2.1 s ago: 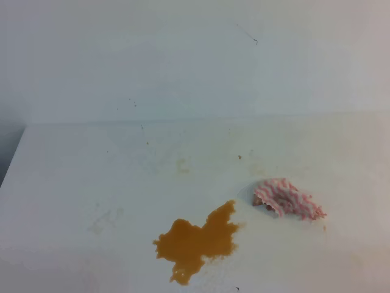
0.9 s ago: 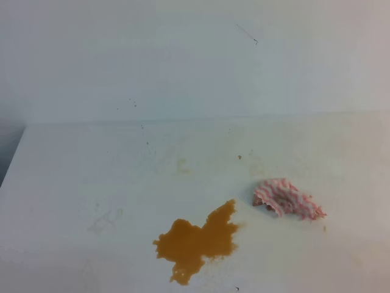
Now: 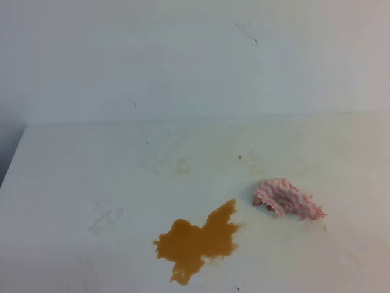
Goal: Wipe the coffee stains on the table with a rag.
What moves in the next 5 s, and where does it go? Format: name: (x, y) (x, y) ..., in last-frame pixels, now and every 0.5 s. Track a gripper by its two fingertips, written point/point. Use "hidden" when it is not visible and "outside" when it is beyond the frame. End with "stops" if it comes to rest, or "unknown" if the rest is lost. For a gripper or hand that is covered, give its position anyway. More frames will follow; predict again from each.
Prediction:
pink and white striped rag: (288, 199) (288, 199) (288, 199) (288, 199) (288, 199) (288, 199) (288, 199) (286, 199) (281, 199) (275, 199) (258, 206)
black robot gripper: outside outside outside outside outside outside outside (298, 202)/(297, 220) (288, 198)/(283, 216) (278, 193)/(269, 213) (259, 198)/(248, 220)

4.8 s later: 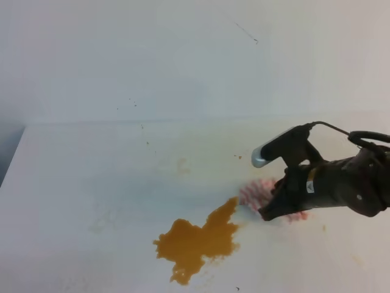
pink and white striped rag: (272, 200) (238, 216) (204, 232) (179, 248) (167, 261) (208, 244) (214, 234) (169, 238) (197, 223) (235, 218) (289, 231)
black robot gripper: (272, 191)/(260, 211) (241, 209)/(231, 232) (210, 226)/(202, 253) (187, 242)/(180, 271) (177, 254)/(170, 284) (218, 241)/(213, 270) (225, 230)/(232, 262) (180, 232)/(191, 267) (206, 215)/(206, 241) (246, 200)/(244, 226) (308, 187)/(316, 227)

